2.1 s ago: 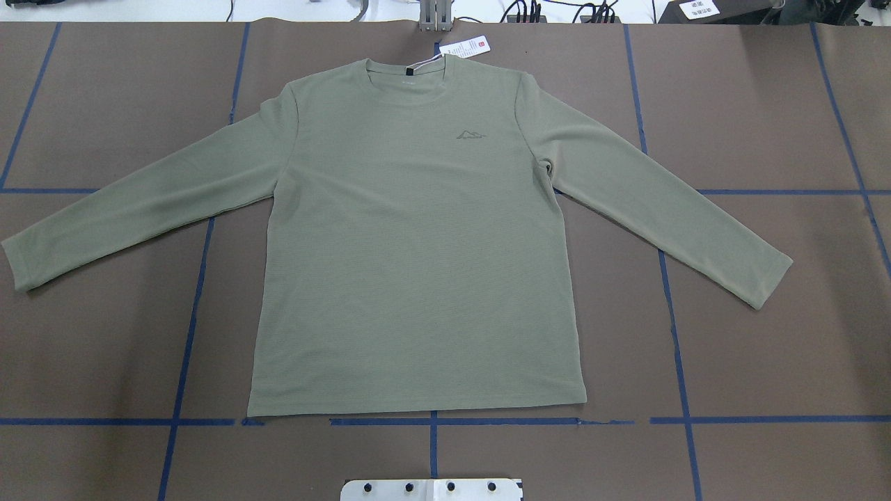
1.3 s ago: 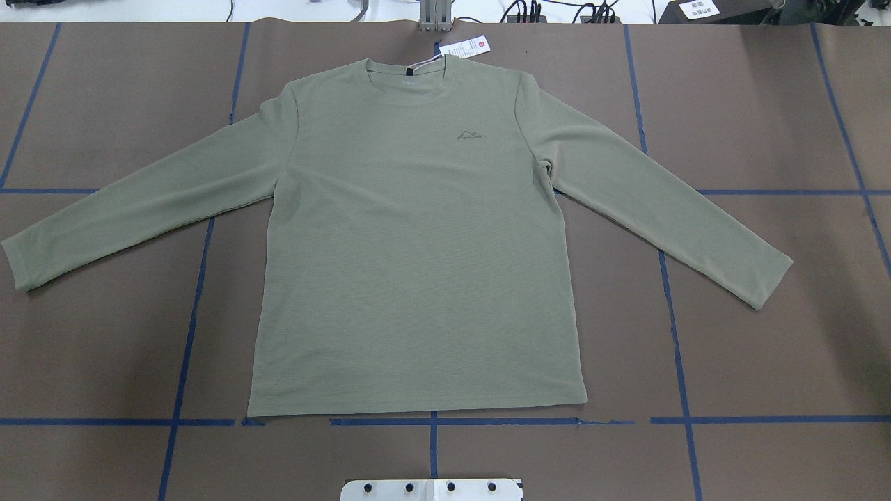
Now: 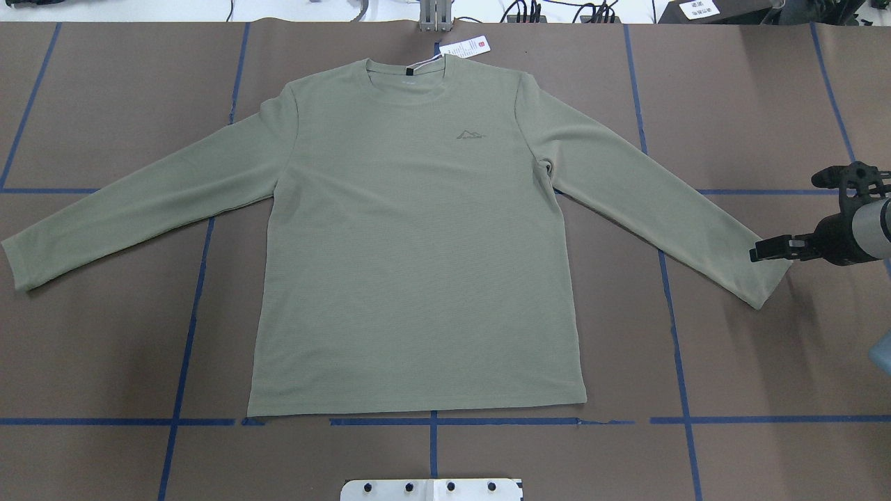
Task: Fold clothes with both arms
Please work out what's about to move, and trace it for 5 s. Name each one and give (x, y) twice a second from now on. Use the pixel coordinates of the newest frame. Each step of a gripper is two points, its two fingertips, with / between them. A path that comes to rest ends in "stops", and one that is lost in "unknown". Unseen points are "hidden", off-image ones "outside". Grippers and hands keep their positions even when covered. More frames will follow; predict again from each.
green long-sleeve shirt: (414, 234) (414, 234) (414, 234) (414, 234) (414, 234) (411, 234) (403, 233) (394, 233) (387, 232) (381, 237) (381, 239)
robot's right gripper: (755, 256)/(801, 255) (748, 266)/(794, 265) (746, 271)/(790, 270) (755, 276)/(798, 276) (765, 277)/(777, 277) (757, 269)/(759, 269) (687, 188)/(689, 188) (561, 86)/(562, 86) (444, 27)/(446, 27) (311, 112)/(313, 112) (293, 194)/(295, 193)

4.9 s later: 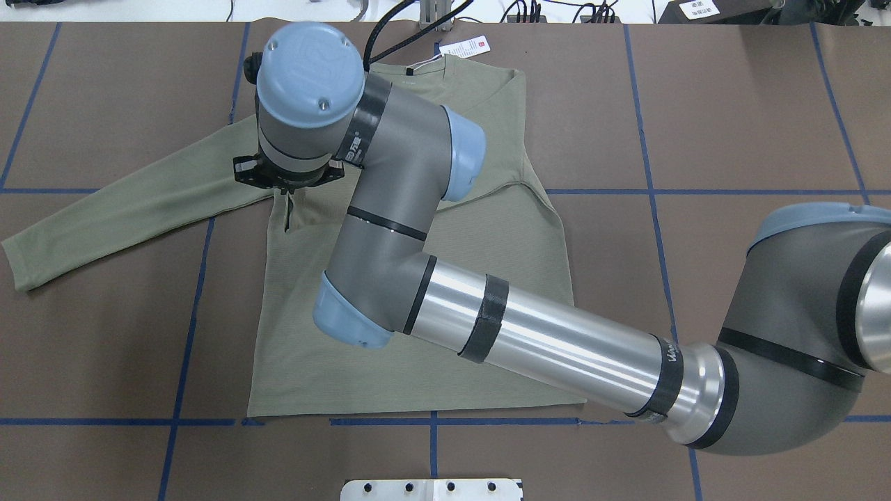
robot's left gripper: outside outside outside outside outside outside/(5, 221) outside/(38, 243) outside/(38, 254) outside/(35, 259) outside/(36, 261) (16, 266)/(28, 263)
robot's right gripper: (287, 185)/(289, 185) (301, 192)/(303, 192) (254, 194)/(285, 192) (246, 190)/(309, 192) (400, 183)/(460, 189) (581, 184)/(641, 188) (666, 201)/(726, 199) (674, 203)/(734, 200) stops

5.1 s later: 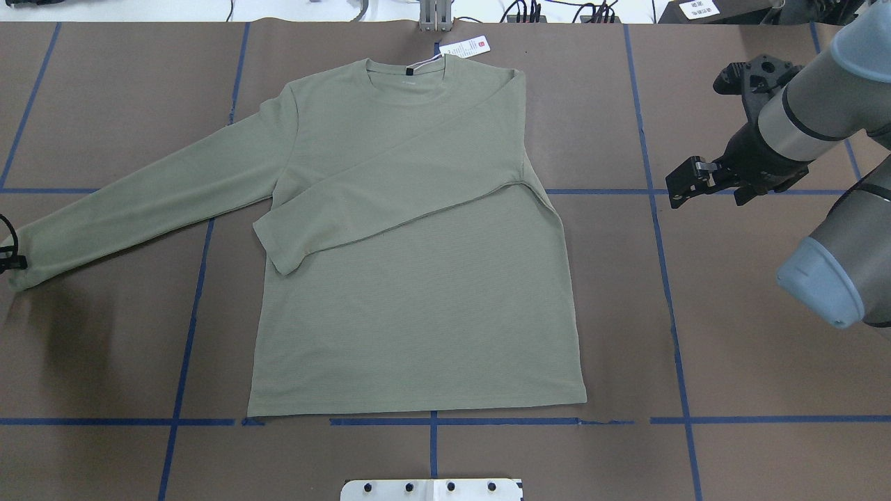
green long-sleeve shirt: (381, 239) (386, 239) (392, 239) (404, 240) (415, 241) stops
robot's left gripper: (23, 263)/(24, 263) (39, 253)/(40, 253) (98, 181)/(99, 180) (218, 71)/(219, 70) (423, 106)/(425, 105) (543, 197)/(545, 196) (562, 226)/(564, 225) (538, 242)/(586, 222) (436, 238)/(492, 225) (305, 259)/(361, 257) (236, 282)/(293, 280)
robot's right gripper: (674, 204)/(734, 201) (685, 207)/(746, 205) (731, 229)/(794, 228) (791, 249)/(856, 246) (811, 245)/(876, 245) (812, 238)/(876, 240) (805, 232)/(869, 234) (786, 221)/(846, 222) (705, 235)/(761, 242) (593, 301)/(648, 312) (552, 380)/(607, 391)

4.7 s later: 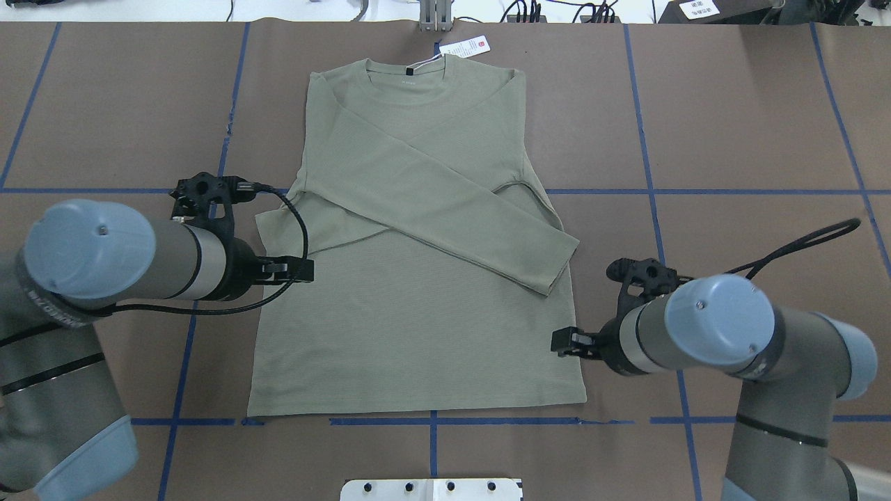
robot's left gripper: (258, 275)/(314, 273) (235, 282)/(292, 281) (239, 282)/(296, 281) (243, 282)/(300, 280) (245, 281)/(302, 279) (244, 281)/(301, 279) (244, 281)/(300, 280) (245, 294)/(300, 289) (251, 377)/(305, 364) (244, 416)/(298, 402) (242, 417)/(293, 405)
robot's right gripper: (566, 344)/(621, 356) (550, 392)/(605, 402) (553, 399)/(607, 408) (558, 393)/(612, 402) (562, 392)/(609, 399) (562, 394)/(591, 399) (568, 394)/(570, 394) (563, 385)/(565, 385) (558, 377)/(560, 378) stops

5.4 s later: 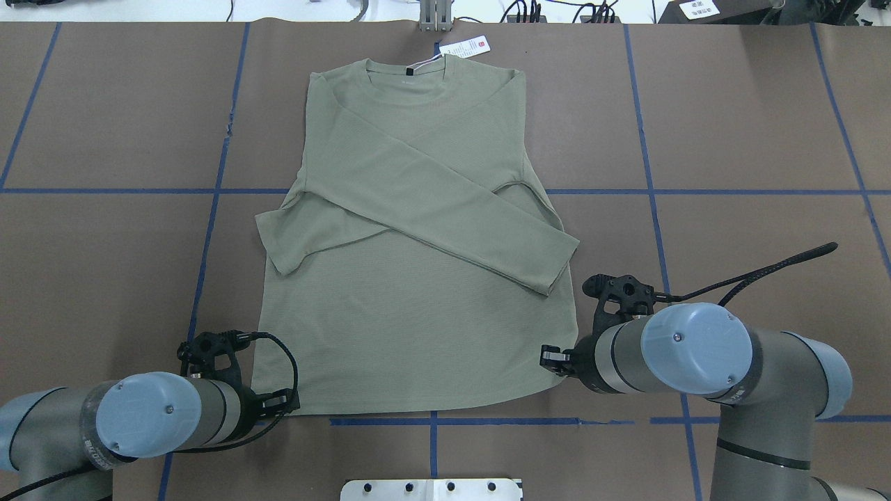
green long-sleeve shirt: (418, 242) (418, 242) (418, 242) (418, 242) (418, 242) (418, 242) (419, 243) (424, 263) (431, 304) (430, 274) (429, 245)
robot's left gripper: (245, 416)/(291, 404) (250, 408)/(285, 399) (250, 399)/(278, 392) (248, 398)/(274, 391) (248, 401)/(274, 394) (255, 399)/(267, 396) (261, 397)/(262, 396) (258, 410)/(259, 410) (242, 480)/(243, 480) (239, 441)/(240, 441) (226, 292)/(228, 292)
robot's right gripper: (560, 369)/(562, 369) (561, 368)/(563, 368) (561, 367)/(563, 368) (561, 367)/(564, 368) (562, 367)/(564, 368) (562, 366)/(564, 366) (573, 360)/(575, 361) (608, 387)/(611, 388) (637, 438)/(640, 438) (633, 383)/(636, 384) (608, 267)/(610, 268)

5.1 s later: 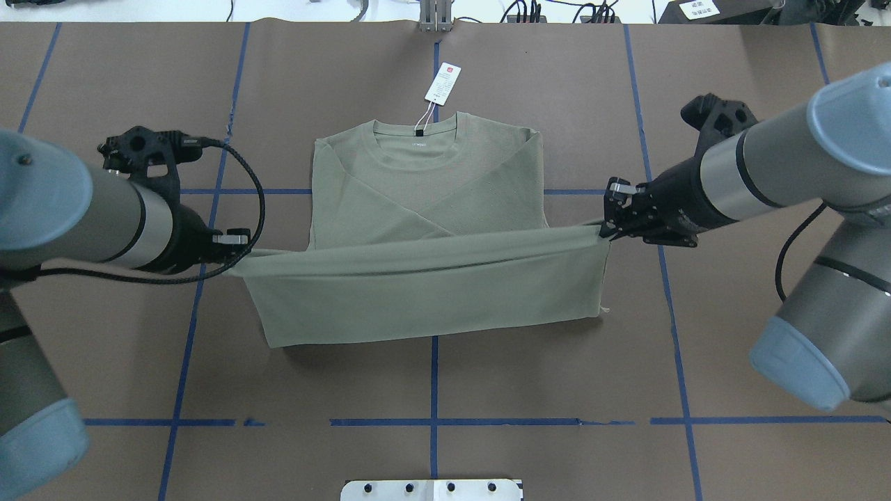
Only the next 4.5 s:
green long-sleeve shirt: (429, 237) (429, 224) (429, 212) (429, 207) stops
robot's left gripper: (231, 255)/(232, 255) (257, 162)/(258, 161) (272, 139)/(273, 139) (280, 134)/(281, 134) (280, 133)/(281, 133) (281, 131)/(283, 131) (276, 128)/(300, 123) (255, 116)/(303, 107) stops
robot's right gripper: (603, 230)/(605, 232) (579, 141)/(581, 142) (565, 129)/(567, 130) (559, 126)/(560, 127) (562, 121)/(564, 122) (567, 114)/(569, 116) (557, 115)/(575, 124) (539, 127)/(581, 150) (544, 197)/(589, 219) (555, 231)/(600, 251)

